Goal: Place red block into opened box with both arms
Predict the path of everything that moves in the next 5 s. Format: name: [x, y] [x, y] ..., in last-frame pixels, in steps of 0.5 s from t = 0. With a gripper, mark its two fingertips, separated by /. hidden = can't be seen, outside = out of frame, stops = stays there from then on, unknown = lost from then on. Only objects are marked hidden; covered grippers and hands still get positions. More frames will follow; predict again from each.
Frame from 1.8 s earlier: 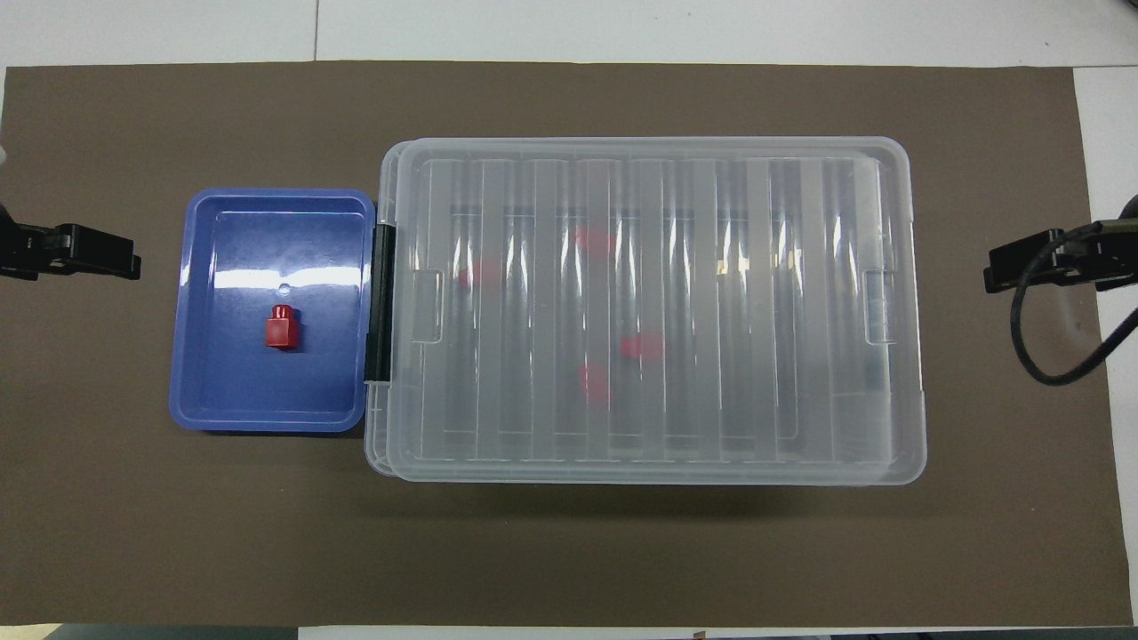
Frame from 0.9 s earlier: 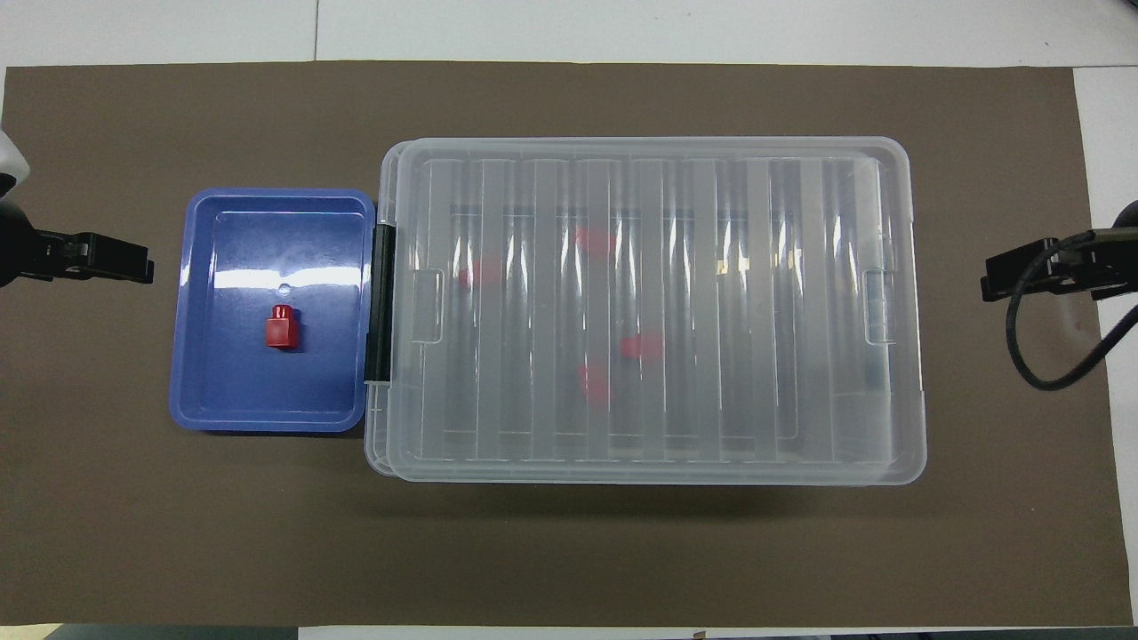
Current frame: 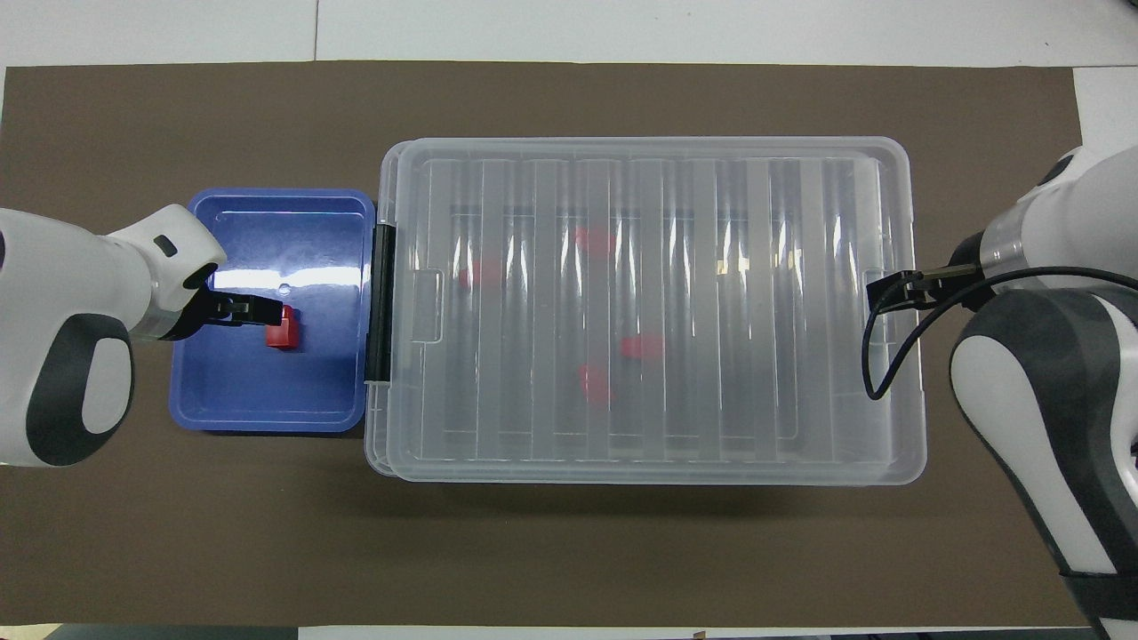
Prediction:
red block: [281, 327] [281, 327] [281, 327] [282, 327] [277, 322] [233, 312] [266, 315] [388, 340] [453, 348] [494, 350] hidden
clear ribbed plastic lid: [654, 309] [654, 309] [654, 309] [669, 310] [694, 311] [721, 311] [758, 314] [798, 316] [820, 317] [836, 318] [836, 318]
robot's left gripper: [263, 310]/[190, 308] [299, 323]/[233, 323] [309, 323]/[247, 325] [294, 326]/[252, 329] [298, 323]/[275, 325] [243, 312]/[215, 314] [269, 314]/[239, 316] [398, 342]/[368, 344] [489, 344]/[463, 348] [500, 348]/[477, 352] [512, 357]/[471, 364]
robot's right gripper: [963, 295]/[882, 302] [953, 304]/[876, 310] [965, 314]/[890, 320] [982, 314]/[908, 321] [1010, 313]/[936, 321] [1035, 312]/[961, 322] [1076, 314]/[1003, 327] [1113, 314]/[1040, 331] outside/[1067, 335] outside/[1077, 338] [1132, 294]/[1054, 315]

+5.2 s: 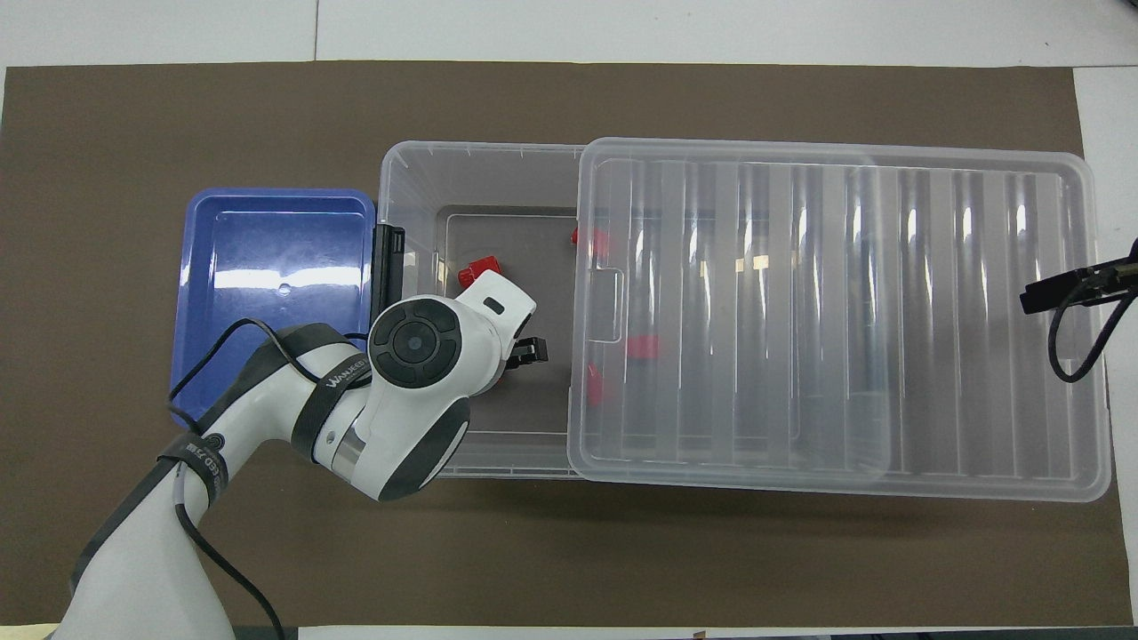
clear ribbed plastic lid: [836, 318] [836, 318] [836, 318] [836, 318] [836, 318] [836, 318] [836, 318] [836, 318] [831, 318] [799, 315] [750, 313]
robot's left gripper: [520, 350]/[459, 360] [501, 347]/[429, 360] [381, 327]/[300, 338] [248, 284]/[156, 291] [168, 282]/[68, 286] [173, 288]/[74, 292] [172, 288]/[73, 292] [132, 285]/[31, 289] [127, 285]/[29, 288] [124, 279]/[26, 281] [117, 279]/[18, 282]
robot's right gripper: [1117, 286]/[1033, 302] [1121, 277]/[1024, 288] [1093, 278]/[997, 289] [1095, 281]/[998, 291] [1095, 282]/[998, 292] [1097, 281]/[1000, 291] outside outside [1113, 275]/[1112, 275] [1068, 269]/[1067, 269] [1015, 266]/[1014, 266]

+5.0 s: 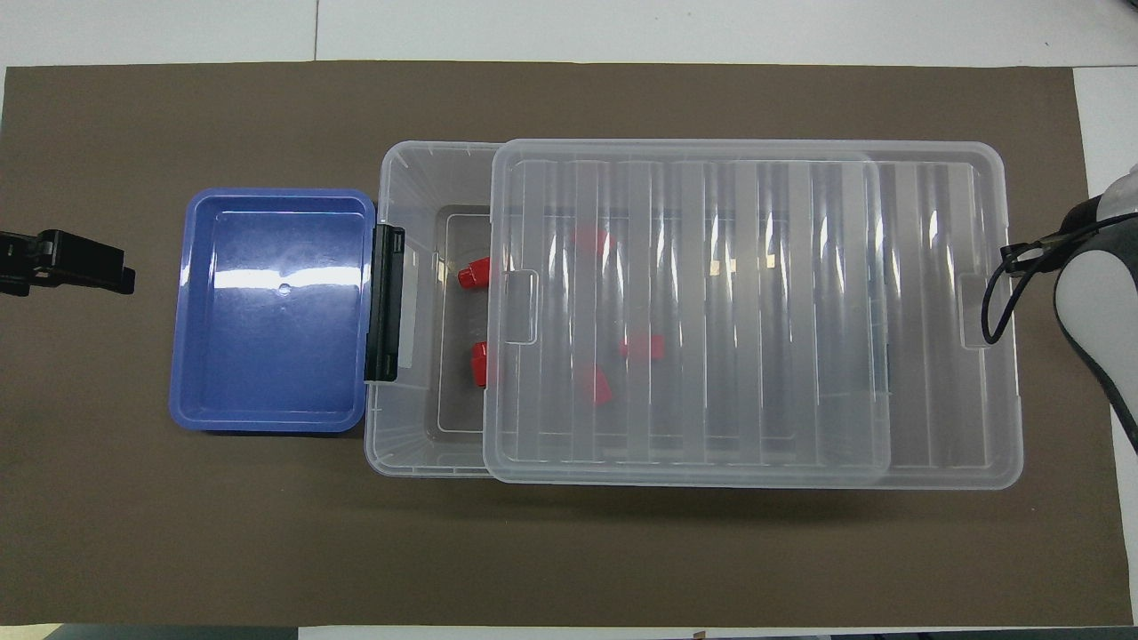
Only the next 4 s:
clear ribbed plastic lid: [750, 313] [701, 313] [678, 313] [662, 313] [649, 313] [640, 312] [629, 309] stops
robot's right gripper: [1015, 266]/[1014, 266] [961, 270]/[961, 270] [937, 271]/[936, 271] [930, 272]/[930, 272] [913, 277]/[912, 277] [938, 269]/[906, 271] [1055, 263]/[957, 267] [1077, 277]/[975, 281] [1088, 278]/[986, 281]

